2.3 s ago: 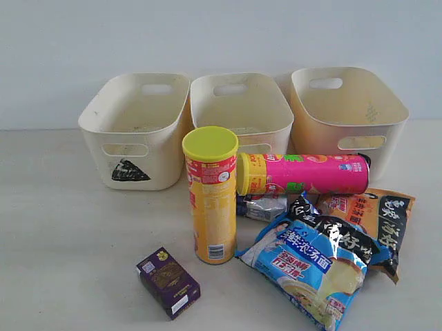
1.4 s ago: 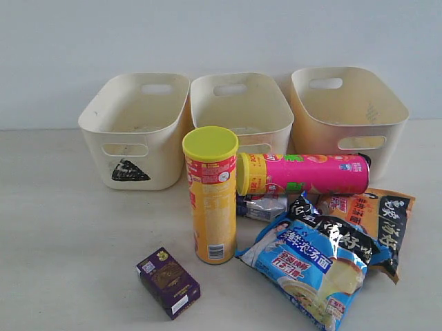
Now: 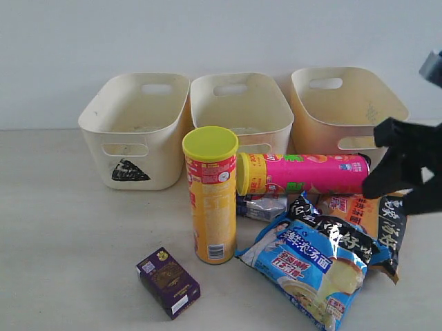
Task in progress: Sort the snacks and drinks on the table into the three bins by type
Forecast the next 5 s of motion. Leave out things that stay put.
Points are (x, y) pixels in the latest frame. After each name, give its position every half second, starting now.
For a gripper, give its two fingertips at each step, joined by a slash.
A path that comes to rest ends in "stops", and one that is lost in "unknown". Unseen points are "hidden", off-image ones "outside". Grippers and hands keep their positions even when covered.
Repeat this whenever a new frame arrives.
blue noodle packet: (315, 261) (315, 261) (315, 261) (304, 255) (299, 261) (312, 186) (383, 48) (411, 15) (382, 52) (359, 88) (358, 122)
robot's right gripper: (365, 189)/(400, 204) (352, 238)/(402, 272) (313, 255)/(353, 288) (300, 244)/(331, 269) (306, 252)/(319, 263) (323, 165)/(331, 170) (409, 10)/(421, 12) outside (379, 55)/(389, 53) (342, 65)/(388, 57) (352, 7)/(353, 7)

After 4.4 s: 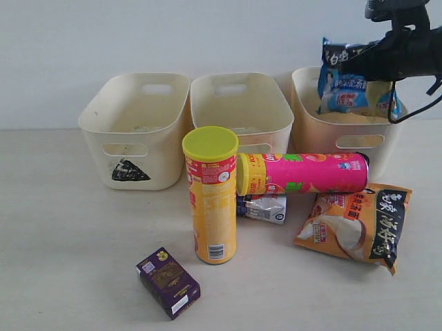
blue noodle packet: (359, 81) (358, 115) (358, 122) stops
robot's right gripper: (354, 66)/(374, 62) (358, 4)/(361, 3) (323, 81)/(324, 81) (354, 123)/(355, 123) (405, 151)/(406, 152) outside (355, 173)/(356, 172) (306, 211)/(326, 165) (305, 201)/(319, 152) (288, 198)/(296, 151) (280, 198)/(286, 154)

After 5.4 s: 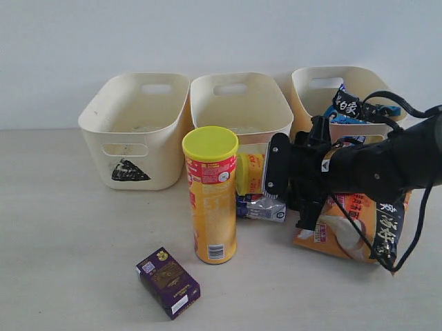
pink chip can: (303, 173) (322, 151) (333, 19) (188, 3) (167, 45) (146, 88) (140, 109) (113, 125) stops
robot's right gripper: (281, 197)/(286, 157) (298, 171)/(314, 132) outside outside outside (110, 54)/(151, 50) (112, 43)/(155, 39) (185, 50)/(185, 50) (310, 79)/(310, 79) (397, 191)/(397, 191) (386, 206)/(387, 207)

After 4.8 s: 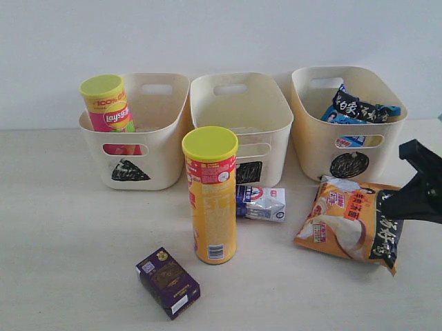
orange noodle packet: (358, 222) (358, 222) (357, 222) (354, 221) (340, 217) (338, 218) (360, 210) (385, 158) (412, 69) (420, 15) (359, 80)
robot's right gripper: (380, 210)/(380, 210) (406, 203)/(425, 234) (398, 217)/(417, 256) (364, 204)/(382, 240) (342, 204)/(363, 234) (348, 217)/(360, 231) (368, 196)/(376, 202) (386, 167)/(394, 170) (432, 44)/(441, 47) outside (357, 69)/(363, 70)

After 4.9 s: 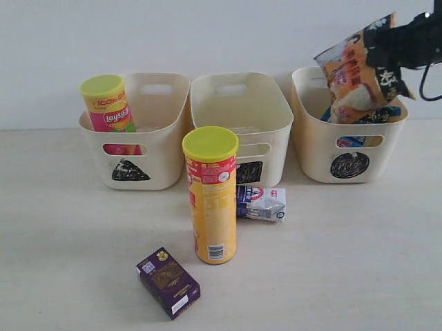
orange noodle packet: (362, 72) (350, 112) (347, 120) stops
robot's left gripper: outside outside outside outside outside outside outside outside outside outside (26, 118)/(50, 121)
robot's right gripper: (367, 59)/(374, 60) (344, 53)/(381, 57) (372, 13)/(372, 13) outside outside outside outside outside outside outside outside

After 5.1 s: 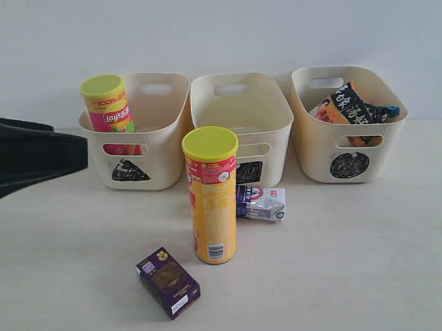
yellow chip can: (212, 196) (212, 196) (212, 196) (212, 195) (207, 182) (177, 122) (147, 61) (142, 57) (153, 90) (159, 115) (149, 112)
robot's left gripper: (47, 133)/(76, 146) (139, 148)/(176, 181) (170, 199)/(203, 227) (192, 173)/(225, 196) (202, 165)/(230, 179) (104, 30)/(148, 46) outside/(133, 1) (130, 14)/(172, 19) (124, 52)/(161, 49) (113, 54)/(169, 48) outside

